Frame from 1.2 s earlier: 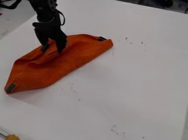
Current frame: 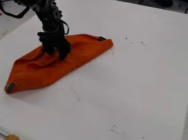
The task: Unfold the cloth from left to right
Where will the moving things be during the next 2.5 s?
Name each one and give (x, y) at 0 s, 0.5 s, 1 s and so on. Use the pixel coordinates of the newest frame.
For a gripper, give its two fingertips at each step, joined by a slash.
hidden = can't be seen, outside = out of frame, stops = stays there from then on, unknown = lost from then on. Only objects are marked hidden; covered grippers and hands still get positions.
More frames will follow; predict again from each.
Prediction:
orange cloth: (55, 62) (54, 63) (53, 64) (54, 68) (56, 75) (60, 80)
black robot gripper: (51, 55)/(62, 60) (55, 54)/(63, 57) (60, 53)/(65, 54) (71, 63)/(75, 63) (88, 81)/(92, 80) (97, 92)/(101, 91)

